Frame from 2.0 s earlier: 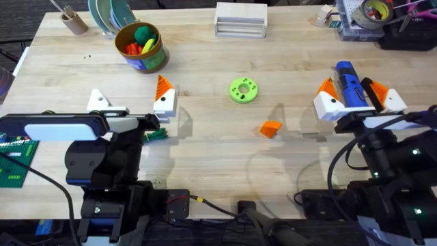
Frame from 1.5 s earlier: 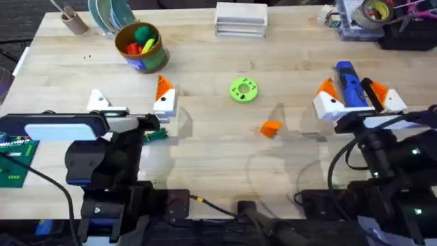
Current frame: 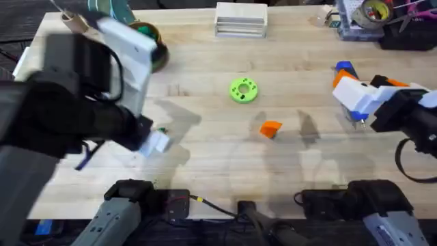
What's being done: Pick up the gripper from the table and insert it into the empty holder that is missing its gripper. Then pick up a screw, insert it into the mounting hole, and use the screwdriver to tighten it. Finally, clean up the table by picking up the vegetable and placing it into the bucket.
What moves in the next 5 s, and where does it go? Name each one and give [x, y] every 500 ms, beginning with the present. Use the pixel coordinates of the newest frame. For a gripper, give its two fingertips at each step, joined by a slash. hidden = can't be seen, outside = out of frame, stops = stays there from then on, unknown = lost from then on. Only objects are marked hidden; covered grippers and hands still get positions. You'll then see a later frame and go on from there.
left gripper: [124, 119]/[163, 130] [115, 126]/[148, 139] [118, 79]/[154, 86] [128, 57]/[166, 61] [144, 54]/[183, 54] [149, 52]/[196, 54] [139, 51]/[201, 64] [129, 51]/[207, 74] [131, 61]/[208, 85] [148, 78]/[212, 100] [152, 82]/[212, 102]

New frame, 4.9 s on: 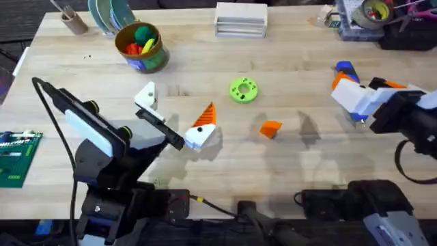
left gripper: [152, 82]/[212, 102] [152, 82]/[212, 102] [160, 85]/[218, 107] [178, 95]/[226, 130] [195, 106]/[235, 152] [201, 110]/[238, 161] stops
right gripper: [339, 72]/[373, 79] [339, 72]/[373, 79] [339, 72]/[373, 79] [330, 80]/[358, 85] [321, 87]/[343, 92] [300, 105]/[319, 103] [273, 132]/[290, 117] [261, 140]/[278, 122] [260, 137]/[277, 122] [263, 133]/[273, 124] [268, 130]/[275, 123]

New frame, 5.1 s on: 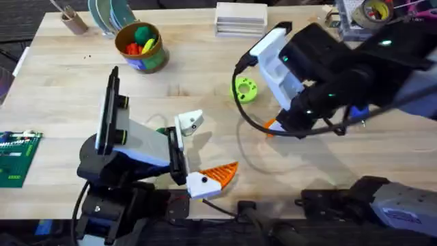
orange gripper finger: [273, 127] [292, 108] [278, 100] [251, 112] [236, 121] [215, 127] [208, 132] [205, 127] [198, 118] [189, 109] [189, 110]
left gripper: [201, 110]/[238, 161] [201, 110]/[238, 161] [201, 110]/[238, 162] [201, 109]/[238, 162] [201, 108]/[238, 162] [200, 107]/[238, 160] [200, 108]/[238, 161] [202, 110]/[238, 164] [196, 106]/[234, 155] [184, 98]/[229, 138] [185, 98]/[229, 139]
right gripper: [268, 130]/[276, 123] [291, 111]/[298, 106] [281, 103]/[285, 104] [254, 115]/[257, 123] [238, 121]/[241, 131] [220, 124]/[222, 135] [212, 128]/[215, 139] [209, 123]/[212, 134] [199, 113]/[202, 124] [185, 103]/[189, 113] [186, 104]/[189, 114]

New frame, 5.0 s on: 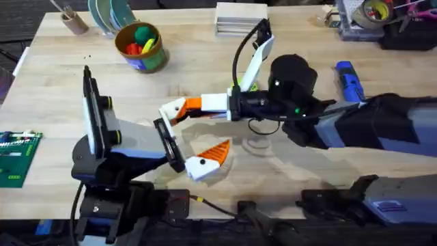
orange gripper finger: [189, 110] [193, 114] [202, 122] [205, 126] [206, 127] [206, 127] [206, 126] [205, 125] stops
left gripper: [185, 98]/[229, 139] [190, 101]/[233, 148] [199, 107]/[236, 161] [205, 112]/[237, 171] [212, 117]/[238, 173] [220, 123]/[238, 173] [229, 129]/[238, 173] [228, 127]/[238, 170] [226, 125]/[238, 167] stops
right gripper: [186, 104]/[189, 114] [190, 109]/[194, 119] [189, 121]/[194, 130] [187, 127]/[194, 136] [207, 94]/[213, 106] [233, 51]/[236, 67] [258, 9]/[259, 27] [262, 22]/[268, 30] [265, 35]/[277, 32] [256, 58]/[271, 48] [240, 89]/[257, 74]

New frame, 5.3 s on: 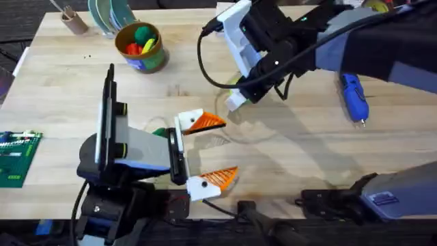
right gripper: [230, 107]/[249, 89] [233, 104]/[249, 90] [237, 101]/[246, 93] [239, 99]/[244, 94] [239, 99]/[243, 94] [239, 98]/[243, 95] [240, 98]/[242, 95] [240, 95]/[243, 92] [240, 91]/[243, 89] [239, 67]/[241, 65] [201, 77]/[204, 74]

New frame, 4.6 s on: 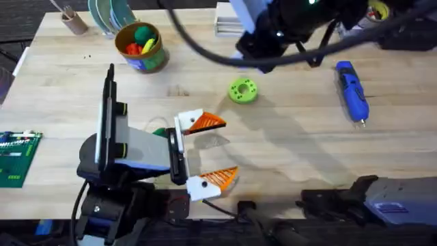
orange gripper finger: [203, 123] [203, 123] [203, 123] hidden hidden hidden hidden [201, 120] [203, 124] [209, 135] [210, 137]
small black screw: hidden hidden hidden hidden hidden hidden hidden [190, 117] [191, 122] [194, 134] [195, 136]
left gripper: [226, 124]/[238, 166] [226, 124]/[238, 166] [226, 124]/[239, 166] [225, 122]/[239, 163] [225, 121]/[238, 161] [224, 120]/[238, 160] [224, 119]/[238, 160] [224, 120]/[237, 158] [225, 125]/[235, 152] [229, 134]/[230, 141] [229, 137]/[229, 139]
right gripper: [238, 61]/[241, 59] [192, 81]/[195, 78] [183, 109]/[186, 106] [186, 115]/[189, 111] [188, 121]/[192, 113] [186, 128]/[194, 108] [182, 123]/[195, 95] [183, 77]/[210, 55] [242, 44]/[281, 39] [315, 36]/[356, 46] [353, 57]/[388, 76]

